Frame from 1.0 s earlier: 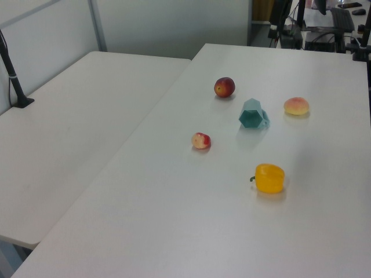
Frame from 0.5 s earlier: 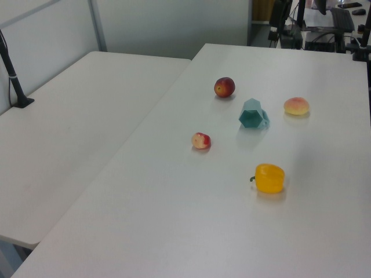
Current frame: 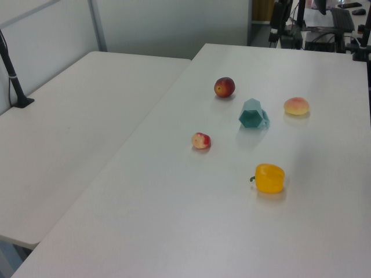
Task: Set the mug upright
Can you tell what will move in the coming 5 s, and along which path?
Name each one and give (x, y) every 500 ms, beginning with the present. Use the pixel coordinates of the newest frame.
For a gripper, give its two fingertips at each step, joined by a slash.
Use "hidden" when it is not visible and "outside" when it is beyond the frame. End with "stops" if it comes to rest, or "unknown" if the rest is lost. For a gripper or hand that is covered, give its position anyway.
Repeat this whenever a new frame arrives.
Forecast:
teal faceted mug: (253, 114) (253, 114) (253, 114) (253, 114) (253, 114) (253, 114) (253, 113) (253, 110) (252, 106) (254, 100) (259, 94)
gripper: (278, 35)/(271, 42) (279, 34)/(275, 45) (272, 49)/(265, 69) (256, 73)/(249, 97) (251, 95)/(245, 119) (253, 97)/(247, 120) (257, 92)/(251, 114) (256, 97)/(253, 104) (257, 96)/(256, 99) (254, 94)/(254, 95) (256, 87)/(255, 88)

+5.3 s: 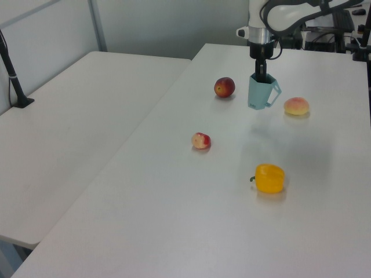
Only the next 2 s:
teal faceted mug: (261, 92) (260, 104) (256, 110) stops
gripper: (259, 91)/(259, 92) (258, 104)/(258, 105) (252, 108)/(254, 110) (245, 92)/(249, 101) (264, 48)/(260, 57)

